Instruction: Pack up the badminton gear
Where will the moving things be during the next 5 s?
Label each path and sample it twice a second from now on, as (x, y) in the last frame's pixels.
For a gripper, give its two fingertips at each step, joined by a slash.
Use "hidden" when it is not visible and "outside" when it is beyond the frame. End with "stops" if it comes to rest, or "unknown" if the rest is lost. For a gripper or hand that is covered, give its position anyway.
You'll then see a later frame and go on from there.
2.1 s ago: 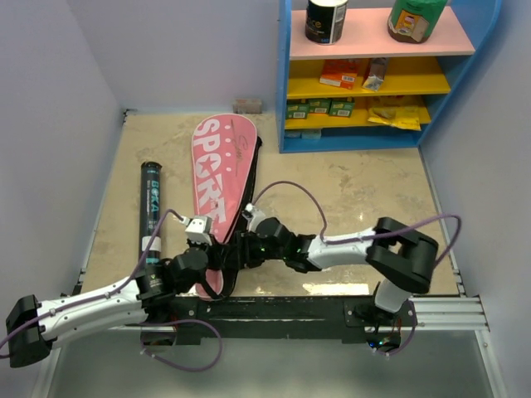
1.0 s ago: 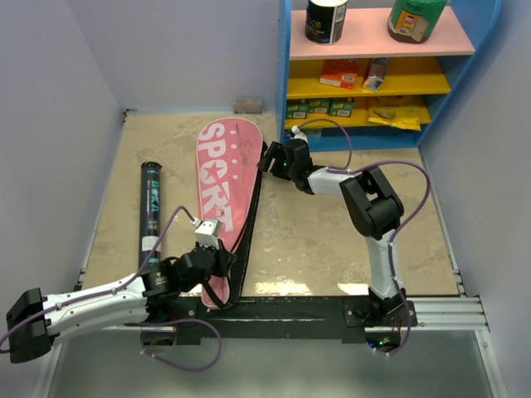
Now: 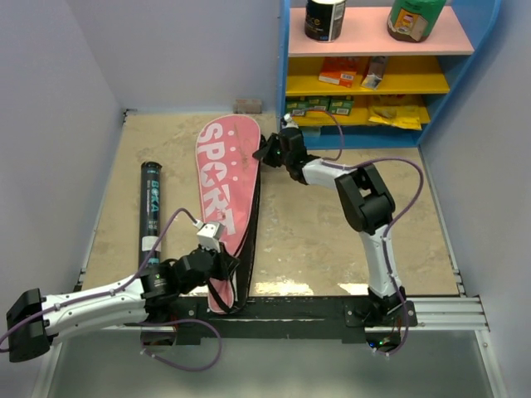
pink racket bag: (230, 198) (262, 179) (292, 175) (304, 225) (291, 211) (276, 202) (273, 211) (273, 210) (272, 207) (271, 200) (271, 200)
black shuttlecock tube: (150, 219) (150, 219) (150, 219) (150, 219) (143, 219) (133, 219) (115, 222) stops
robot's left gripper: (237, 259)/(238, 259) (242, 256)/(243, 256) (244, 254)/(245, 254) (237, 240)/(238, 241) (231, 216)/(237, 219) (240, 202)/(264, 217) (229, 211)/(248, 218) (244, 228)/(251, 230) (246, 221)/(252, 223) (243, 217)/(247, 218) (244, 219)/(247, 219)
robot's right gripper: (255, 155)/(255, 155) (273, 125)/(273, 125) (328, 146)/(328, 146) (353, 205)/(353, 205) (334, 213)/(334, 213) (313, 209)/(314, 209) (322, 206)/(329, 218) (320, 188)/(334, 196) (331, 208)/(343, 213) (330, 218)/(340, 224) (331, 214)/(340, 221)

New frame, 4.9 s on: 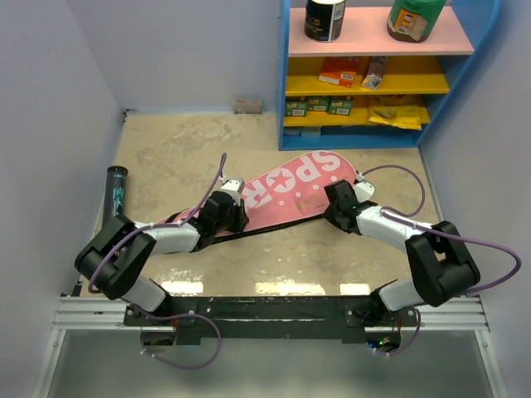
pink racket bag: (271, 200) (271, 199) (270, 198) (269, 197) (268, 197) (255, 196) (236, 196) (242, 199) (254, 204) (263, 206) (273, 209)
black shuttlecock tube: (112, 223) (112, 223) (112, 223) (112, 223) (112, 223) (104, 225) (91, 229) stops
robot's left gripper: (244, 219)/(247, 219) (244, 219)/(247, 219) (244, 219)/(246, 219) (244, 219)/(247, 219) (244, 219)/(247, 219) (247, 217)/(248, 217) (247, 218)/(250, 218) (231, 205)/(250, 210) (223, 202)/(245, 210) (245, 203)/(255, 208) (254, 203)/(261, 207)
robot's right gripper: (330, 215)/(339, 221) (335, 212)/(342, 217) (335, 208)/(340, 212) (334, 206)/(339, 209) (335, 205)/(335, 205) (321, 207)/(321, 207) (292, 214)/(292, 214) (296, 221)/(296, 221) (313, 218)/(313, 218) (313, 221)/(313, 221) (278, 231)/(278, 231)

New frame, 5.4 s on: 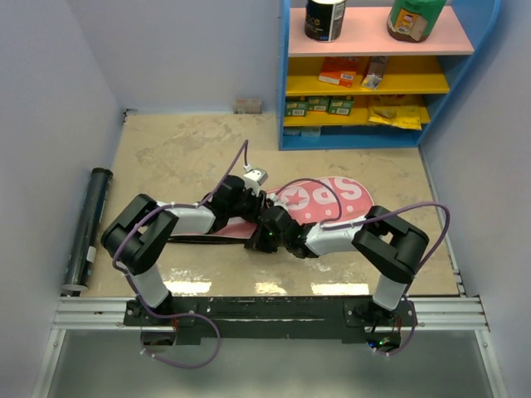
pink racket bag: (281, 211) (294, 209) (317, 200) (325, 202) (332, 204) (338, 207) (342, 212) (346, 215) (350, 221) stops
robot's left gripper: (265, 212)/(272, 215) (250, 197)/(273, 207) (195, 219)/(223, 219) (189, 225)/(216, 223) (211, 221)/(219, 219) (218, 236)/(226, 235) (221, 251)/(227, 250) (231, 261)/(235, 260) (230, 259)/(233, 259) (237, 264)/(240, 264) (230, 234)/(257, 237)
robot's right gripper: (246, 245)/(246, 245) (266, 242)/(266, 242) (294, 233)/(294, 233) (295, 234)/(295, 234) (296, 238)/(296, 238) (245, 252)/(245, 252) (231, 267)/(231, 267) (229, 275)/(229, 275) (225, 272)/(230, 272) (235, 262)/(261, 257) (260, 214)/(290, 208)

